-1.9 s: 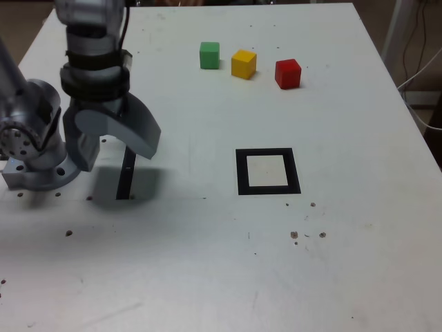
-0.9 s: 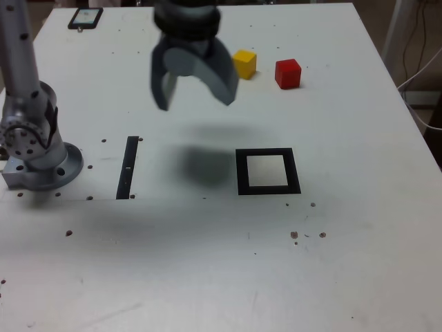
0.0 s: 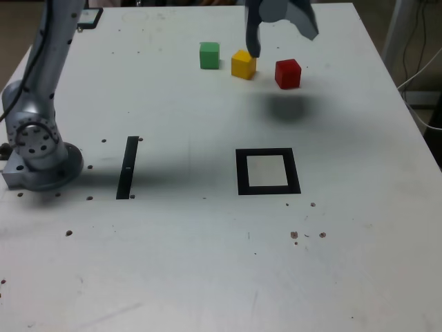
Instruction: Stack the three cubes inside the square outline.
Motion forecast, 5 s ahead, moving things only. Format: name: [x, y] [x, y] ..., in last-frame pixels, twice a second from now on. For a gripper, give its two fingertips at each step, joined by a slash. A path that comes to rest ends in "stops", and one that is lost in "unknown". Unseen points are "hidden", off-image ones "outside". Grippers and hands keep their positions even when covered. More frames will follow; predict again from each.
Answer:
red cube: [288, 74] [288, 74] [288, 74] [288, 74] [291, 74] [286, 62] [273, 67] [264, 108] [261, 144] [262, 153] [264, 161]
gripper: [314, 50]/[262, 48] [315, 65]/[269, 62] [311, 84]/[271, 80] [306, 86]/[274, 82] [305, 87]/[282, 84] [301, 79]/[282, 78] [287, 75]/[265, 73] [274, 140]/[249, 137] [275, 163]/[251, 159] [277, 168]/[253, 164] [292, 181]/[254, 174]

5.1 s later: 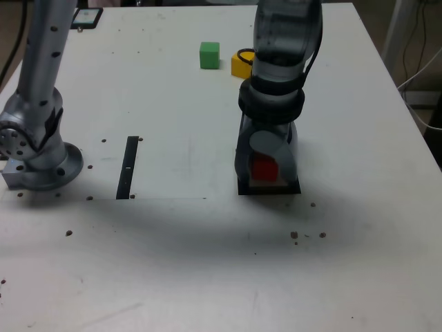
yellow cube: [244, 64] [244, 64] [244, 64] [244, 64] [244, 64] [244, 64] [243, 64] [242, 65] [248, 70] [258, 81] [268, 117]
gripper: [302, 183]/[252, 174] [313, 175]/[252, 165] [295, 90]/[238, 88] [272, 65]/[223, 55] [272, 59]/[227, 45] [271, 61]/[233, 49] [262, 74]/[233, 65] [253, 72]/[239, 68] [257, 71]/[245, 67] [279, 72]/[263, 68] [277, 129]/[258, 127]

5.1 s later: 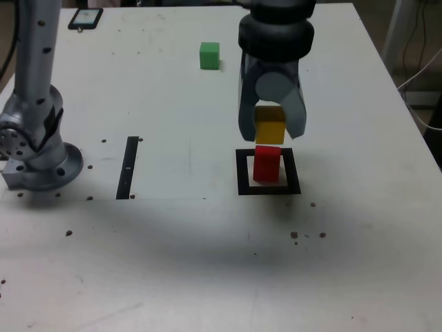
yellow cube: [269, 125] [262, 142] [263, 144] [265, 145] [269, 145] stops
green cube: [210, 55] [210, 55] [210, 55] [210, 55] [210, 55] [210, 55] [210, 55] [210, 55] [211, 56] [212, 57] [223, 51]
gripper: [279, 133]/[260, 132] [269, 151]/[251, 149] [286, 153]/[250, 149] [312, 159]/[255, 152] [312, 143]/[247, 137] [284, 49]/[225, 48] [229, 31]/[183, 24] [227, 52]/[186, 43] [221, 57]/[201, 52] [213, 60]/[206, 59] [219, 48]/[215, 47]

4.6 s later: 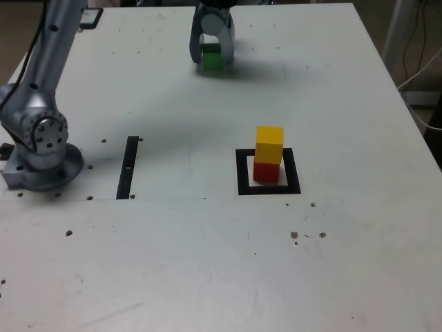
green cube: [212, 57] [226, 49] [240, 56] [254, 111] [264, 116] [263, 118] [264, 122] [269, 124] stops
gripper: [211, 60]/[206, 59] [224, 39]/[220, 38] [237, 60]/[230, 59] [251, 124]/[243, 122] [261, 123]/[253, 122] [262, 124]/[249, 122] [277, 130]/[258, 126] [290, 137]/[258, 131] [312, 136]/[254, 124] [297, 111]/[228, 99] [232, 101]/[164, 95]

